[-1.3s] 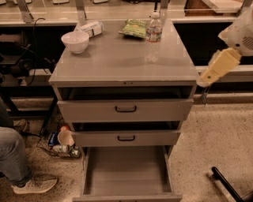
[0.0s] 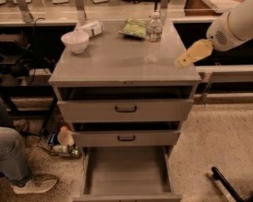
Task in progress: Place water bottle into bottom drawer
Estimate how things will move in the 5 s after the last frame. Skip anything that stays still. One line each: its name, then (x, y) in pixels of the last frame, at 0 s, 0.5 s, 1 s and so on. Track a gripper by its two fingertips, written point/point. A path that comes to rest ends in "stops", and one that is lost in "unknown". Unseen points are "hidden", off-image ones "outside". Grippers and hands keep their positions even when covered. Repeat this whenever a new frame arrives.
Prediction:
robot gripper with yellow fingers: (177, 64)/(194, 44) (163, 58)/(179, 40) (150, 52)/(163, 35) (140, 47)/(153, 32) (137, 46)/(150, 31) (135, 44)/(148, 29) (133, 42)/(146, 28) (131, 41)/(144, 28) (136, 39)/(144, 31) (140, 38)/(144, 32) (147, 35)/(150, 30)

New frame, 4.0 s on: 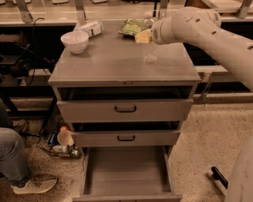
clear plastic water bottle: (149, 39) (149, 38) (155, 35) (167, 33) (175, 40) (177, 48) (176, 59) (171, 80) (161, 112) (153, 134) (151, 140)
robot gripper with yellow fingers: (136, 39)/(144, 31) (140, 38)/(144, 32) (147, 35)/(150, 30) (159, 35)/(161, 30) (166, 44)/(168, 37) (168, 52)/(169, 44) (167, 63)/(168, 54) (162, 84)/(164, 74) (152, 116)/(155, 107) (145, 138)/(148, 130) (143, 144)/(147, 135)

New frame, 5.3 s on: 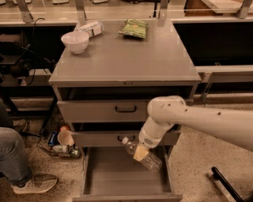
clear plastic water bottle: (143, 155) (138, 158) (138, 161) (141, 163) (141, 165) (139, 166) (137, 167) (134, 170) (130, 174) (127, 177) (126, 179)
robot gripper with yellow fingers: (136, 159)/(139, 151) (131, 162)/(135, 155) (132, 165)/(135, 158) (135, 168)/(138, 160) (135, 169)/(137, 161) (133, 170)/(136, 163) (131, 171)/(134, 164) (129, 174)/(131, 167) (125, 178)/(127, 171) (123, 182)/(125, 175) (121, 183)/(123, 176)

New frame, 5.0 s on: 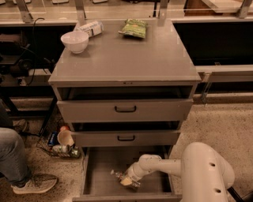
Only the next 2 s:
clear plastic water bottle: (126, 179) (125, 179) (125, 179) (125, 182) (125, 185)
robot gripper with yellow fingers: (121, 183)/(123, 176) (121, 184)/(123, 177) (121, 183)/(123, 176) (122, 186)/(126, 173) (124, 188)/(128, 169)

